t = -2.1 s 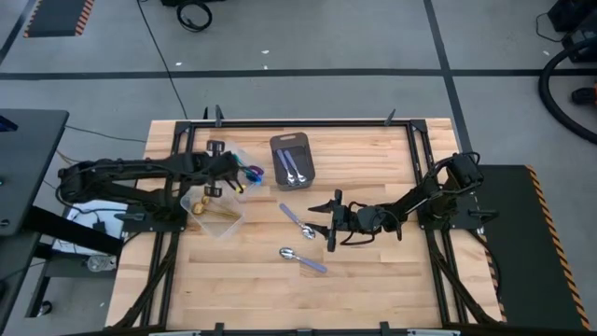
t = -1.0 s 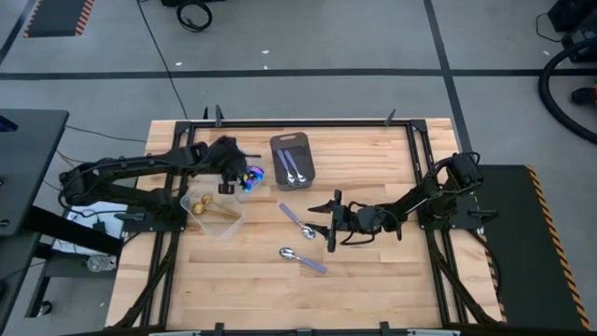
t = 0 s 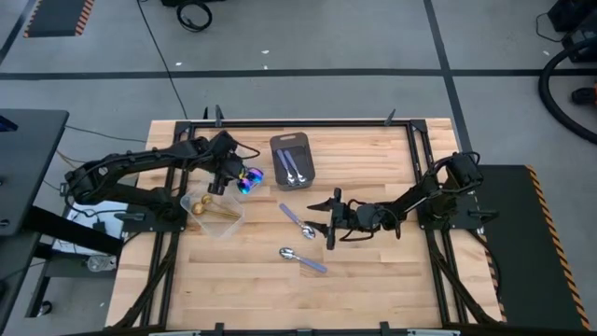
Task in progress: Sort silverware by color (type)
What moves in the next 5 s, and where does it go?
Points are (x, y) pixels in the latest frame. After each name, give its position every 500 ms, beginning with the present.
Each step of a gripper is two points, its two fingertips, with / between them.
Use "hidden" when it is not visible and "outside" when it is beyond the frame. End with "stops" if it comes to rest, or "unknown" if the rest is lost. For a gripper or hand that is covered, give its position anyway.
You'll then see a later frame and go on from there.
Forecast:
robot's left gripper: (237, 166)/(234, 178) (248, 168)/(245, 178) (254, 167)/(253, 175) (254, 169)/(254, 170) (248, 165)/(248, 165) (240, 164)/(240, 165) (240, 162)/(240, 166) (246, 154)/(246, 162) (250, 157)/(250, 164) (250, 159)/(250, 159) (236, 156)/(236, 157)

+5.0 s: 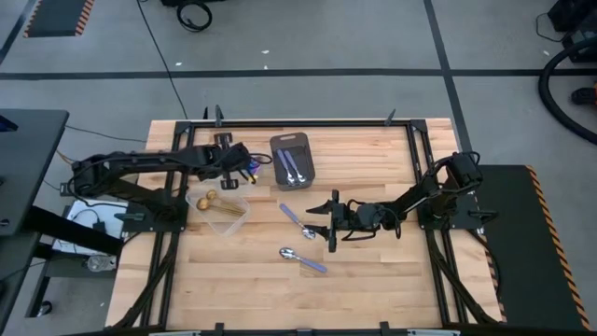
robot's left gripper: (236, 156)/(236, 157) (231, 154)/(231, 154) (230, 155)/(230, 156) (234, 154)/(235, 154) (238, 161)/(238, 162) (237, 155)/(241, 162) (228, 161)/(232, 168) (223, 164)/(227, 171) (225, 168)/(225, 168) (227, 160)/(227, 160) (236, 158)/(236, 159)

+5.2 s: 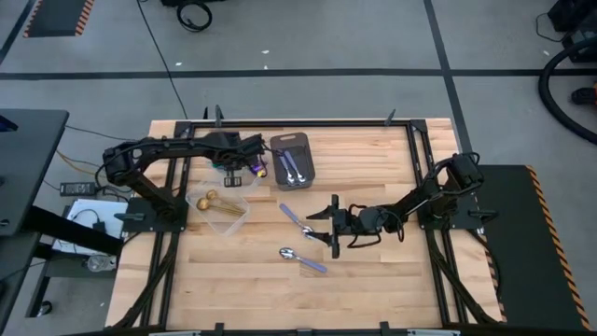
robot's left gripper: (234, 162)/(234, 162) (237, 160)/(237, 161) (237, 157)/(237, 165) (257, 159)/(256, 167) (277, 190)/(276, 199) (292, 205)/(290, 213) (300, 214)/(296, 221) (303, 223)/(299, 230) (299, 228)/(298, 229) (292, 220)/(292, 220) (293, 216)/(293, 216)
robot's right gripper: (305, 233)/(306, 218) (305, 232)/(306, 217) (305, 232)/(306, 217) (305, 231)/(306, 216) (309, 225)/(311, 211) (314, 233)/(316, 218) (317, 236)/(318, 222) (317, 235)/(318, 220) (316, 235)/(318, 220) (317, 232)/(319, 218) (317, 229)/(320, 215)

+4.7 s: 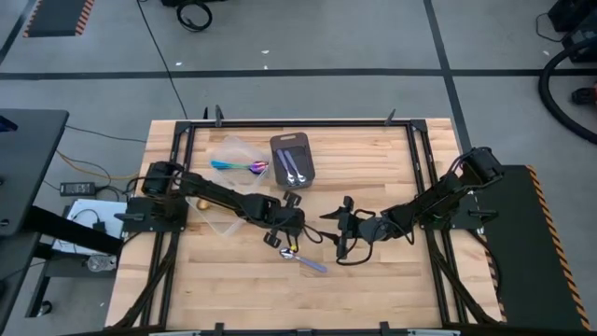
purple-handled spoon: hidden hidden (276, 168) (280, 157) (285, 158) (291, 166) (295, 164) stops
robot's left gripper: (293, 220)/(293, 220) (292, 208)/(292, 208) (287, 179)/(287, 179) (289, 160)/(289, 160) (293, 158)/(293, 158) (294, 162)/(294, 163) (295, 155)/(292, 163) (299, 225)/(295, 233) (304, 244)/(301, 253) (303, 256)/(299, 267) (299, 256)/(298, 258)
robot's right gripper: (317, 231)/(320, 217) (319, 224)/(323, 210) (324, 221)/(329, 207) (324, 221)/(329, 207) (324, 223)/(329, 208) (323, 224)/(328, 209) (323, 224)/(328, 209) (324, 222)/(328, 208) (322, 224)/(326, 210) (328, 226)/(332, 213) (329, 227)/(333, 214)

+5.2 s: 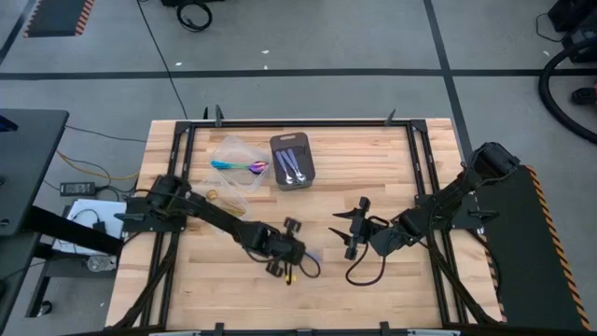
purple-handled spoon: (297, 251) (293, 201) (287, 175) (282, 155) (282, 165) stops
robot's left gripper: (297, 247)/(297, 249) (294, 205)/(294, 207) (284, 158)/(285, 159) (287, 148)/(290, 149) (291, 152)/(300, 156) (282, 157)/(288, 165) (263, 177)/(265, 183) (240, 189)/(240, 193) (234, 200)/(233, 202) stops
robot's right gripper: (329, 228)/(333, 215) (329, 225)/(334, 212) (328, 220)/(333, 208) (328, 220)/(333, 208) (326, 222)/(331, 210) (339, 205)/(341, 195) (360, 172)/(362, 165) (372, 165)/(374, 160) (377, 159)/(380, 154) stops

